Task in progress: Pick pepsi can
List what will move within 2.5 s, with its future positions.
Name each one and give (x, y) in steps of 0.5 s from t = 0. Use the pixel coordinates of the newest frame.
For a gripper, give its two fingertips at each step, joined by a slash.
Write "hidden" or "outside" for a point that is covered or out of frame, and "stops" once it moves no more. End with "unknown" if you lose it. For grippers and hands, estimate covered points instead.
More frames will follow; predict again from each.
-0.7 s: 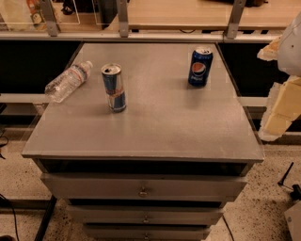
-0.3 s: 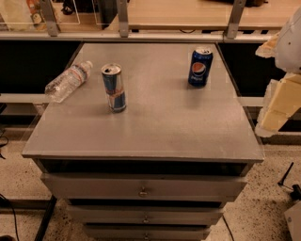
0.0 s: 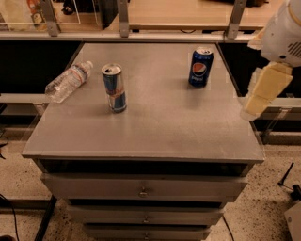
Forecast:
robot gripper: (246, 116)/(249, 45) (222, 94)/(232, 42) (208, 84)/(220, 43) (198, 80)/(210, 46) (188, 77)/(201, 48) (191, 71)/(199, 49)

